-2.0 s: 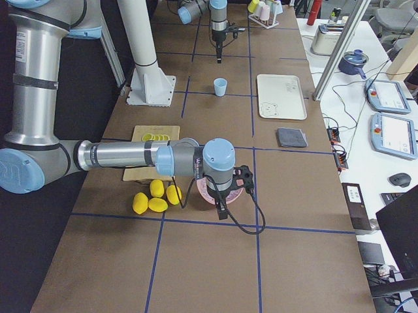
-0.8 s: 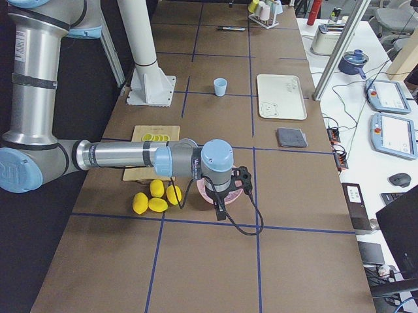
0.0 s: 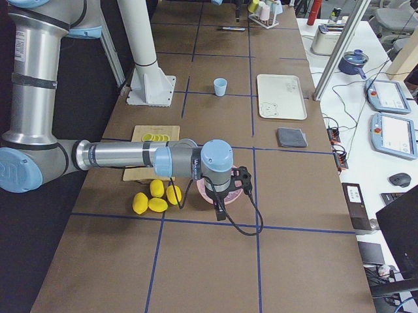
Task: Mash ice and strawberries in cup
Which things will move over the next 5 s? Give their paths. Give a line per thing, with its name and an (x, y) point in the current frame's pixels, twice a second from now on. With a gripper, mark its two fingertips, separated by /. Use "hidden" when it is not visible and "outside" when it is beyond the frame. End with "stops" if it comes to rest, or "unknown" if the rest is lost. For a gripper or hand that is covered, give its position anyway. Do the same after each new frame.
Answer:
steel muddler with black tip: (231, 29) (231, 29) (231, 29) (232, 29) (233, 29) (240, 30) (247, 30) (246, 36) (239, 46) (233, 53) (227, 60)
robot's left gripper: (238, 16)/(237, 22) (237, 24)/(236, 30) (235, 27)/(234, 33) (236, 30)/(235, 33) (237, 31)/(236, 32) (243, 29)/(242, 31) (254, 28)/(253, 29) (250, 42)/(247, 42) (240, 50)/(236, 51) (236, 47)/(231, 47) (227, 55)/(222, 56)

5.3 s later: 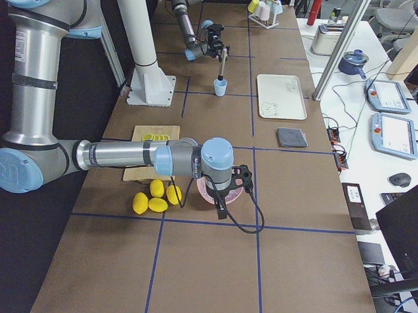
steel muddler with black tip: (223, 65) (221, 68) (220, 72) (221, 71) (226, 63) (231, 55) (237, 44) (242, 34) (246, 24) (243, 21) (239, 18)
robot's left gripper: (225, 61)/(221, 61) (224, 67)/(219, 68) (221, 71)/(217, 72) (224, 68)/(219, 69) (234, 54)/(229, 56) (235, 53)/(231, 55) (239, 54)/(235, 56) (248, 47)/(244, 50) (252, 26)/(249, 29) (252, 7)/(251, 10) (245, 5)/(244, 7)

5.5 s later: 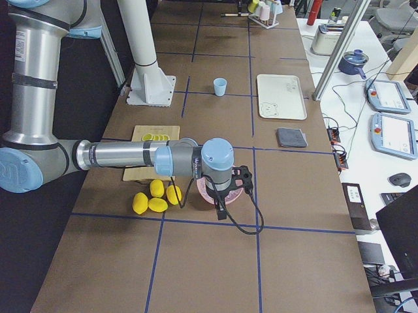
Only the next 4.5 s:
steel muddler with black tip: (236, 15) (233, 21) (230, 27) (228, 30) stops
robot's left gripper: (239, 15)/(239, 17) (234, 25)/(234, 27) (233, 27)/(233, 30) (235, 23)/(234, 28) (238, 2)/(236, 8) outside outside outside outside outside

